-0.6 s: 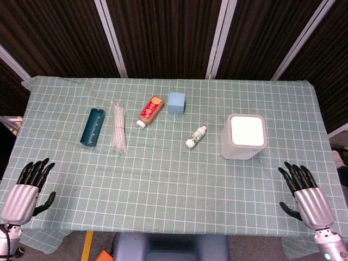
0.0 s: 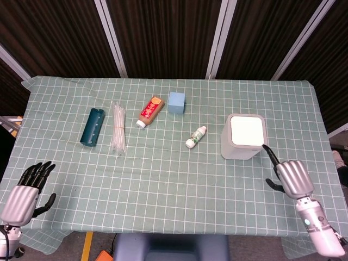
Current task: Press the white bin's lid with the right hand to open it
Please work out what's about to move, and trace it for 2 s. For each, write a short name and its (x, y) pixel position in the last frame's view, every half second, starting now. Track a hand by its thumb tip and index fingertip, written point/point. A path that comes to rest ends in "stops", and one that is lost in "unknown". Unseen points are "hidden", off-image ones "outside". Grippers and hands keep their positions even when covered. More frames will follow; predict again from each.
right hand: (267, 180)/(264, 146) (256, 171)/(248, 137) (257, 172)/(251, 137) (271, 178)/(271, 144) (279, 201)/(279, 166)

